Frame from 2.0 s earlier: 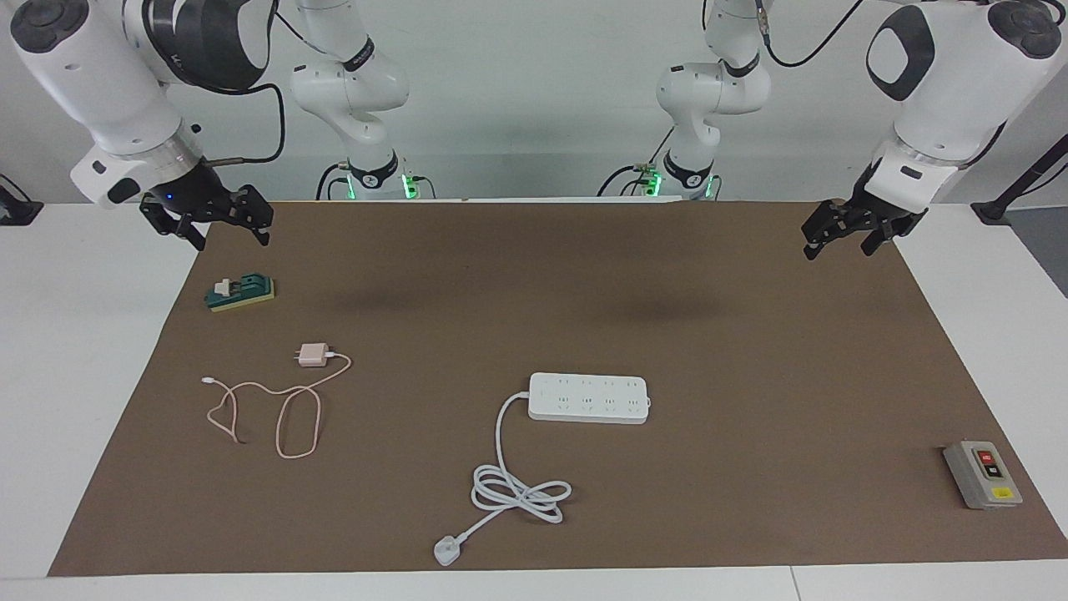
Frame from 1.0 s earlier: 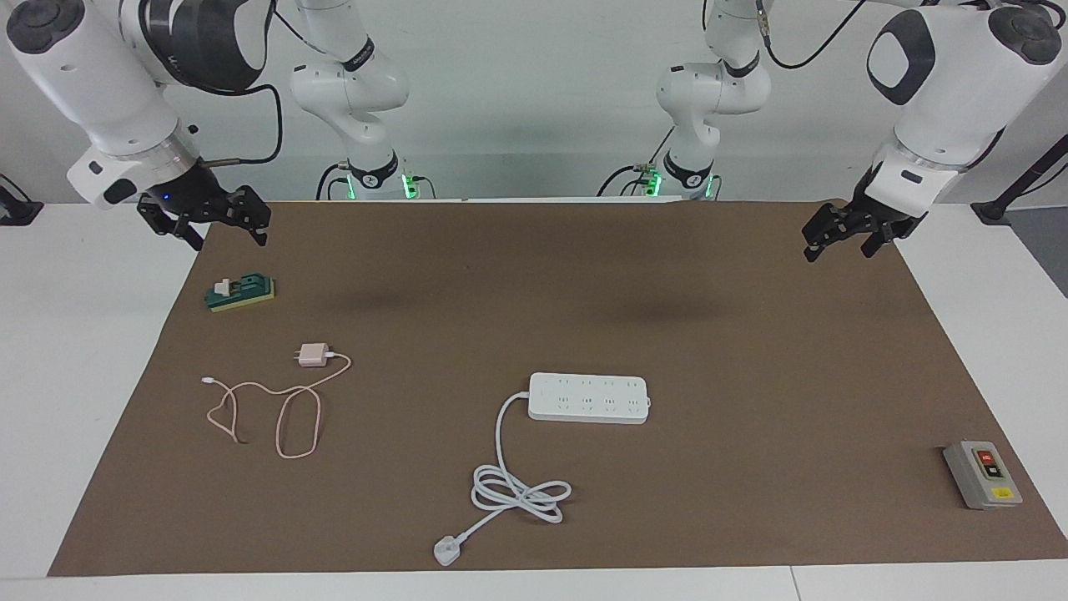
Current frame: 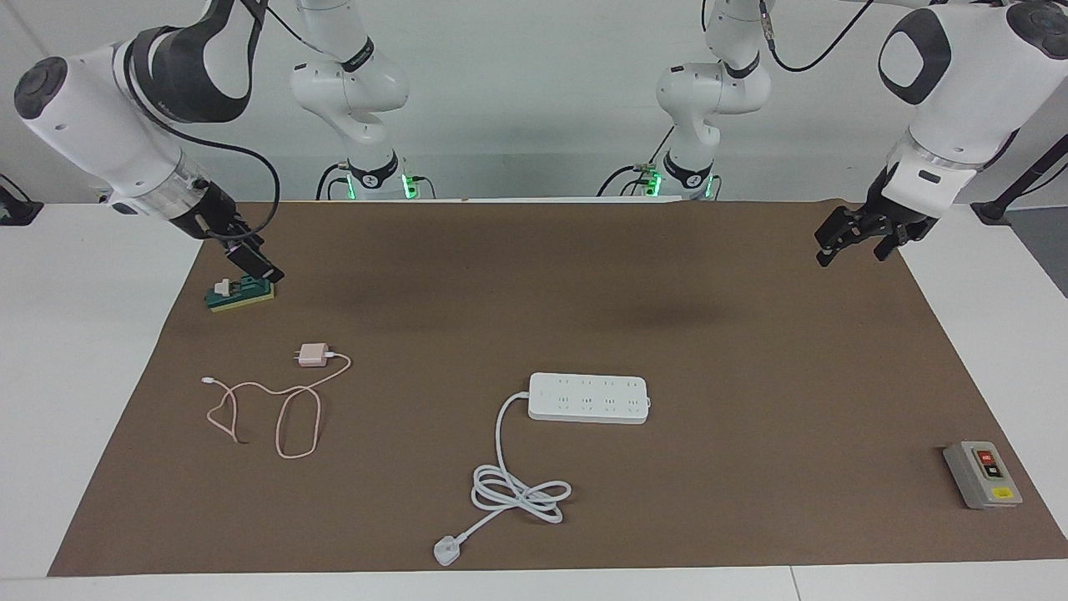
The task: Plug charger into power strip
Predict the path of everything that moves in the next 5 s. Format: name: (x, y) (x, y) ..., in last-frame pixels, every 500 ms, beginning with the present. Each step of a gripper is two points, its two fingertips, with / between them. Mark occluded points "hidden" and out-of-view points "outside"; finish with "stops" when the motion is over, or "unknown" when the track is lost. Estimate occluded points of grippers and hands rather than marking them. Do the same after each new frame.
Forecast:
robot's left gripper: (825, 260)/(877, 255) (821, 260)/(873, 256) (807, 266)/(857, 263) (802, 255)/(850, 254) (783, 253)/(820, 255) (784, 258)/(810, 269) (785, 241)/(801, 262) (763, 256)/(764, 283) (714, 291)/(710, 320) (662, 333)/(659, 360) (650, 307)/(649, 338)
robot's right gripper: (259, 245)/(279, 276) (287, 285)/(283, 327) (301, 316)/(290, 360) (309, 315)/(309, 355) (310, 319)/(310, 356) (311, 329)/(311, 365) (312, 333)/(311, 369) (311, 335)/(309, 372) (310, 337)/(308, 373) (312, 346)/(311, 366) (314, 347)/(313, 366)

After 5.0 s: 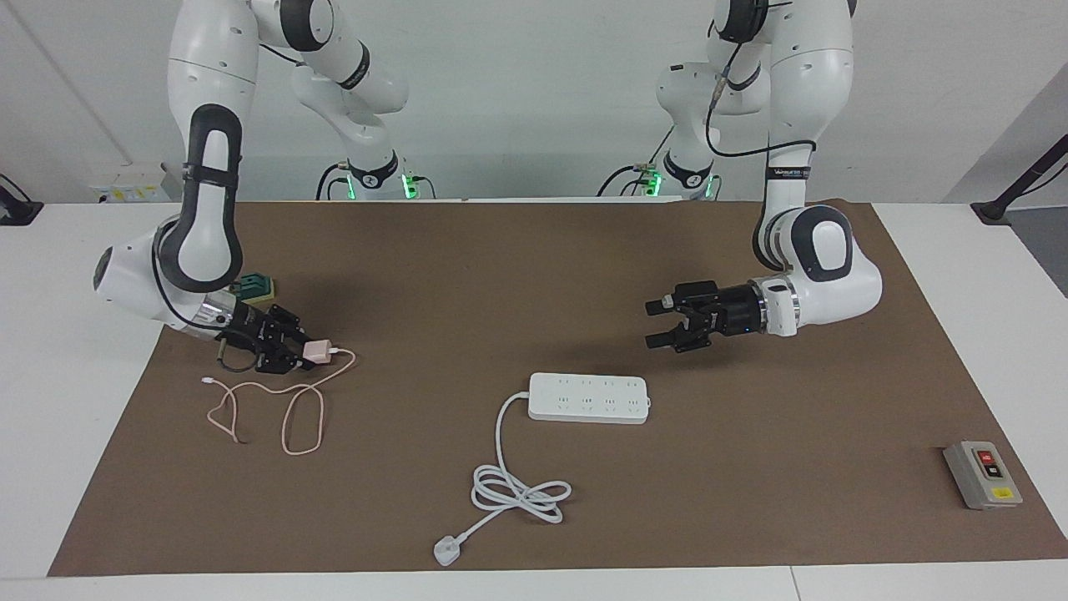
pink charger with cable: (317, 351) (334, 343) (392, 328) (471, 317) (523, 322) (550, 327) (561, 326) (567, 318) (571, 316) (573, 309) (569, 298)
robot's left gripper: (650, 310)/(649, 340) (641, 275)/(634, 312) (628, 272)/(619, 306) (622, 293)/(616, 322) (610, 299)/(605, 326) (590, 301)/(587, 328) (583, 302)/(581, 328) (583, 302)/(581, 329) (573, 296)/(572, 324) (565, 291)/(564, 319) (590, 302)/(587, 329)
robot's right gripper: (314, 347)/(313, 366) (330, 339)/(329, 360) (390, 323)/(390, 345) (467, 315)/(471, 336) (514, 318)/(518, 338) (542, 327)/(546, 346) (553, 323)/(557, 342) (560, 314)/(564, 334) (563, 312)/(567, 332) (568, 305)/(572, 325) (558, 293)/(564, 313)

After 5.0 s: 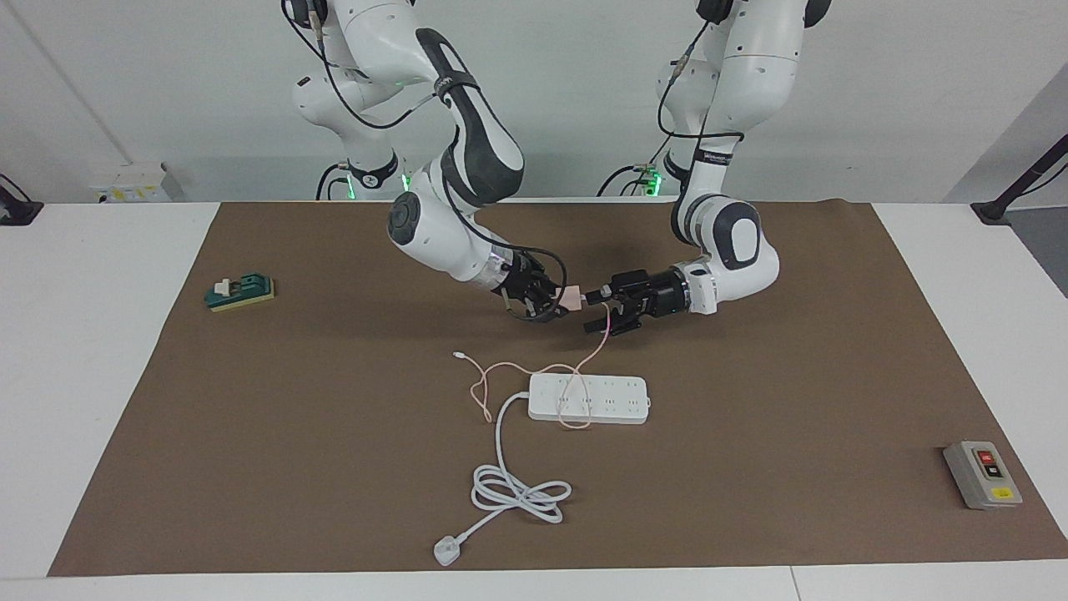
robot's left gripper: (591, 302)/(588, 329) (591, 299)/(589, 327) (586, 295)/(586, 323) (579, 291)/(580, 319) (575, 280)/(576, 309) (575, 279)/(577, 308) (576, 283)/(579, 311) (571, 286)/(574, 308) stops

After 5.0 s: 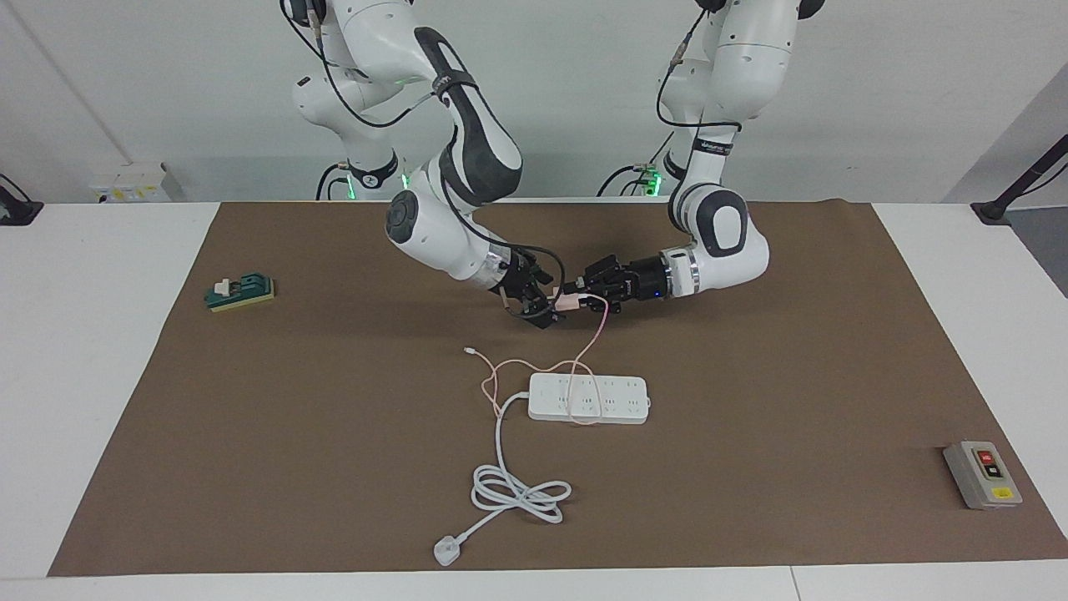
pink charger with cable: (566, 299) (579, 305) (628, 314) (668, 302) (713, 279) (762, 270) (779, 281) (782, 288) (806, 286) (805, 285) (781, 312)
robot's left gripper: (566, 292)/(567, 302) (575, 298)/(576, 308) (629, 311)/(631, 322) (676, 296)/(679, 306) (710, 268)/(719, 274) (769, 270)/(779, 264) (773, 284)/(781, 272) (774, 292)/(783, 280) (806, 291)/(811, 277) (809, 293)/(806, 277) (810, 311)/(802, 295)
robot's right gripper: (550, 284)/(562, 318) (536, 288)/(551, 323) (464, 292)/(491, 319) (352, 294)/(392, 308) (281, 303)/(330, 304) (256, 298)/(309, 298) (227, 275)/(282, 273) (227, 268)/(282, 266) (202, 264)/(260, 264) (173, 258)/(230, 261) (173, 243)/(231, 246)

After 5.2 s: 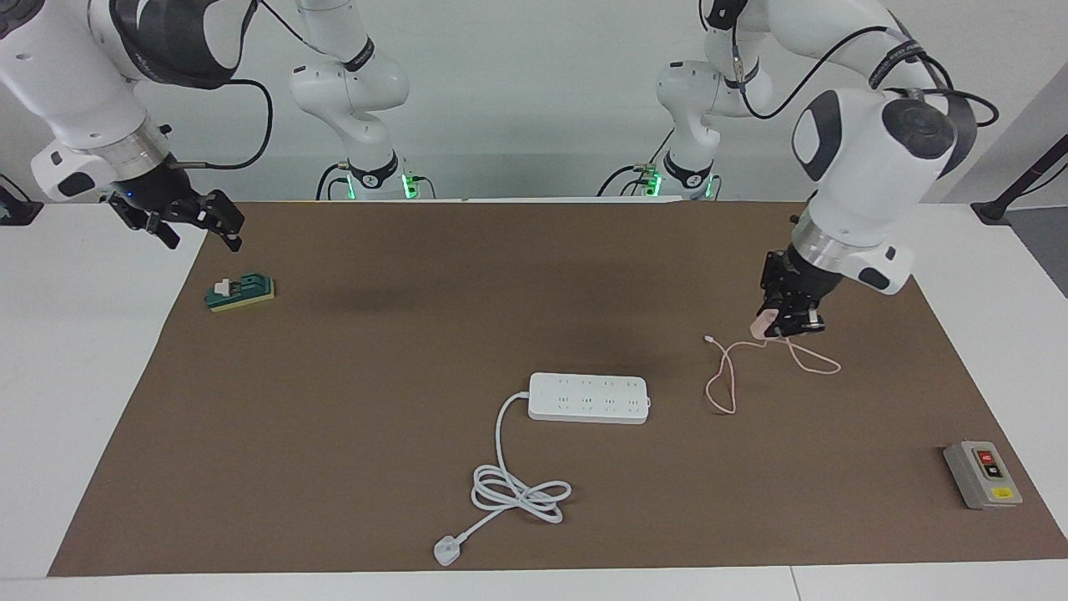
pink charger with cable: (768, 326) (687, 352) (661, 376) (647, 384) (637, 385) (638, 387) (639, 389) (641, 379) stops
robot's left gripper: (773, 332)/(766, 316) (687, 361)/(683, 345) (664, 383)/(659, 367) (644, 389)/(640, 374) (636, 387)/(633, 372) (636, 393)/(633, 378) (635, 396)/(632, 381) (641, 380)/(637, 366) stops

